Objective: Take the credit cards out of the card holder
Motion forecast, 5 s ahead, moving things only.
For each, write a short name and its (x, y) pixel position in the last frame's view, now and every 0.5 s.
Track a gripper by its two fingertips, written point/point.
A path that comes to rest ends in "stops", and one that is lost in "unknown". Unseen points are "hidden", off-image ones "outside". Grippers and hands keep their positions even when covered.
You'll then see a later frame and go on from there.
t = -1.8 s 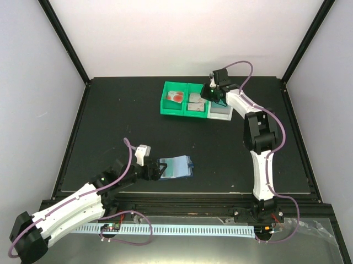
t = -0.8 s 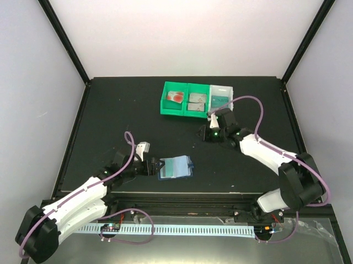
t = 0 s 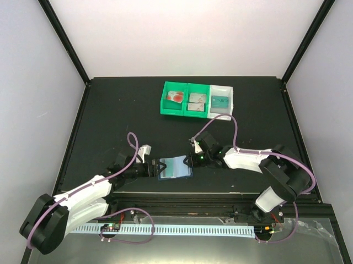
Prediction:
right gripper: (183, 161)/(184, 162) (182, 166)/(183, 167) (176, 165)/(176, 167) (170, 165)/(170, 167) (169, 168)/(169, 169) (170, 167)/(171, 169) stops

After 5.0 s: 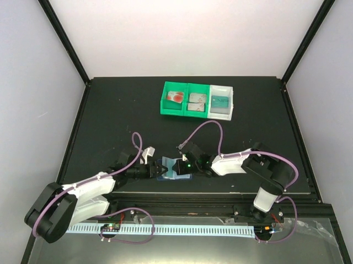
teal credit card: (170, 168) (171, 168) (171, 168) (173, 167) (178, 167) (181, 169) (180, 169) (180, 169) (180, 168) (178, 168) (172, 163)
left gripper: (168, 169)/(168, 170) (169, 169)/(168, 170) (172, 169)/(172, 170) (177, 170)/(176, 172) (181, 171)/(180, 172) (179, 169)/(179, 170) (176, 167)/(176, 169) (176, 168)/(176, 169) (176, 168)/(176, 170) (175, 168)/(174, 169) (169, 164)/(168, 165)
right gripper: (172, 167)/(173, 169) (175, 165)/(175, 167) (181, 166)/(182, 167) (185, 166)/(185, 168) (186, 165)/(187, 167) (187, 164)/(187, 165) (185, 164)/(185, 166) stops

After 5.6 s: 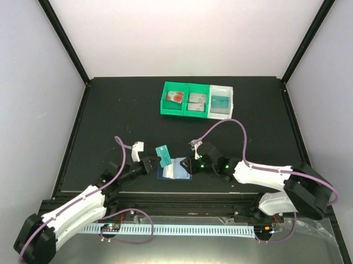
teal credit card: (164, 156) (163, 152) (164, 153) (163, 153) (163, 152) (164, 152) (166, 156) (172, 173) (173, 180) (173, 173) (171, 158)
left gripper: (161, 158)/(161, 160) (160, 155)/(160, 157) (161, 155)/(161, 157) (161, 155)/(161, 157) (161, 155)/(161, 157) (161, 155)/(161, 157) (162, 159)/(162, 160) (164, 168)/(163, 165) (166, 174)/(165, 172) (165, 169)/(165, 168) (161, 156)/(161, 157)
right gripper: (180, 163)/(180, 164) (169, 161)/(170, 160) (166, 161)/(167, 160) (166, 160)/(167, 159) (167, 158)/(167, 158) (168, 157)/(169, 157) (172, 161)/(172, 161) (178, 176)/(179, 175) (180, 182)/(181, 181) (180, 177)/(181, 176) (179, 165)/(180, 164)

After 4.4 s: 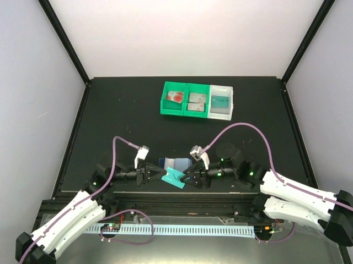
teal credit card: (174, 178) (171, 162) (172, 152) (177, 146) (183, 141) (204, 126) (220, 111) (222, 102) (219, 99) stops
left gripper: (167, 172)/(166, 170) (162, 160)/(162, 160) (161, 153)/(160, 155) (162, 155)/(162, 155) (164, 156)/(163, 155) (164, 162)/(164, 159) (165, 165)/(165, 162) (166, 166)/(165, 164) (167, 167)/(167, 165) stops
right gripper: (180, 180)/(181, 179) (179, 168)/(180, 168) (180, 159)/(181, 158) (184, 153)/(185, 153) (189, 146)/(189, 146) (209, 130)/(209, 131) (223, 114)/(224, 115) (223, 104)/(223, 105) (220, 99)/(220, 101) (219, 98)/(220, 99) (220, 94)/(221, 96)

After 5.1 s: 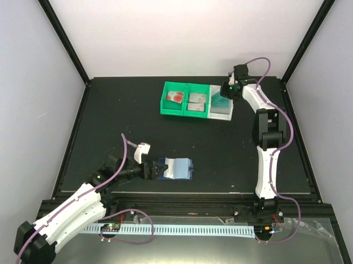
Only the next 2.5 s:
left gripper: (168, 167)/(168, 166) (168, 167)/(167, 166) (158, 154)/(161, 150) (150, 145)/(152, 141) (148, 145)/(150, 141) (149, 148)/(151, 145)
right gripper: (220, 94)/(221, 96) (220, 92)/(222, 96) (214, 100)/(218, 105) (219, 117)/(223, 124) (223, 134)/(225, 139) (222, 147)/(224, 152)

